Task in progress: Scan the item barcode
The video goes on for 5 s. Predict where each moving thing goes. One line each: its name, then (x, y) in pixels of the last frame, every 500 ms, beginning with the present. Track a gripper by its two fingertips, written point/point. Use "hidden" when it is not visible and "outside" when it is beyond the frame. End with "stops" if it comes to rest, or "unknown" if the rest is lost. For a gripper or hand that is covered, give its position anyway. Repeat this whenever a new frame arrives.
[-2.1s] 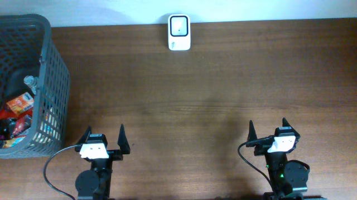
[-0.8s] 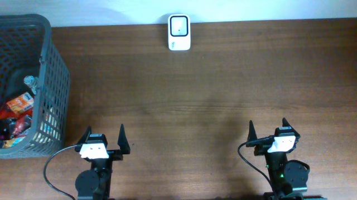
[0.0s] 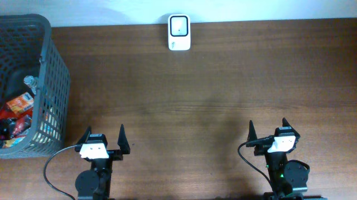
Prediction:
teal mouthwash bottle: (36, 85) (36, 85) (36, 85) (36, 85) (36, 85) (36, 85) (36, 85) (36, 85) (36, 85) (35, 85) (24, 70)
robot's left gripper: (91, 127)/(120, 125) (101, 117)/(131, 125) (101, 114)/(134, 130) (90, 102)/(127, 117) (98, 57)/(131, 63) outside/(13, 21) outside (16, 89)/(41, 74) (25, 92)/(44, 81) (32, 86)/(38, 82) (18, 74)/(25, 70)

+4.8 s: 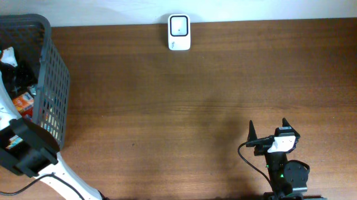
teal mouthwash bottle: (35, 85) (13, 52) (43, 29) (147, 32) (201, 44) (205, 61) (214, 68) (216, 68) stops
robot's left gripper: (32, 86)/(38, 83) outside (6, 14)/(15, 11) (141, 13)/(149, 14) (198, 27)/(204, 30) (205, 47)/(212, 49) (212, 53)/(219, 55) (211, 52)/(223, 56) (218, 54)/(229, 58) (210, 47)/(227, 53) (187, 9)/(210, 15)

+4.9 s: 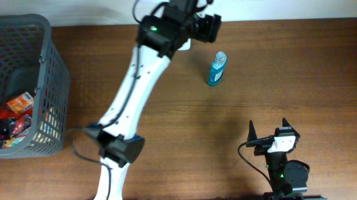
robot's left gripper: (198, 18)/(220, 24) (43, 12)/(74, 5) outside (7, 107)/(30, 94) (15, 107)/(30, 98) (27, 106)/(27, 106) (20, 102)/(20, 102) (11, 116)/(32, 96) (21, 113)/(26, 87) (25, 116)/(28, 103) (22, 110)/(22, 109)

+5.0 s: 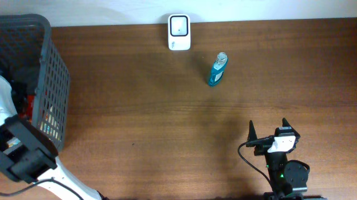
orange tissue pack: hidden hidden hidden (115, 31) (172, 91) (174, 94) (175, 96) (176, 95) (181, 93) (187, 93) (192, 94)
robot's left gripper: (22, 110)/(22, 109) (20, 79)/(20, 77) (49, 35)/(50, 34) (143, 60)/(144, 60) (166, 89)/(167, 89) (170, 96)/(189, 97) (164, 95)/(164, 95) (167, 96)/(167, 96) (173, 89)/(173, 89) (174, 97)/(174, 97) (186, 99)/(186, 99)

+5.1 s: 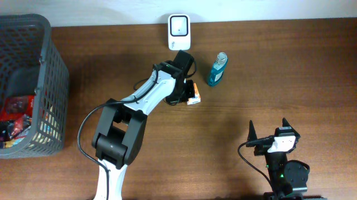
robot's left gripper: (186, 99)/(186, 99) (185, 95)/(185, 95) (173, 87)/(182, 86) (101, 37)/(132, 27) outside/(21, 12) outside/(9, 32) outside/(21, 60) (4, 118)/(23, 96) (23, 127)/(37, 104) (29, 124)/(34, 114) (30, 121)/(30, 121)

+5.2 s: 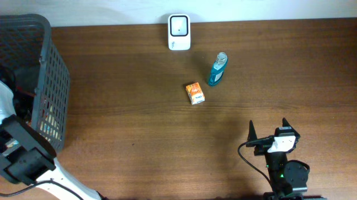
robot's left gripper: (31, 121)/(31, 121) (22, 94)/(22, 94) (6, 54)/(6, 54) (88, 36)/(88, 36) (168, 71)/(168, 71) (181, 93)/(181, 93) (175, 101)/(197, 101) (145, 64)/(173, 64) (44, 40)/(76, 24) outside (10, 105)/(28, 84)

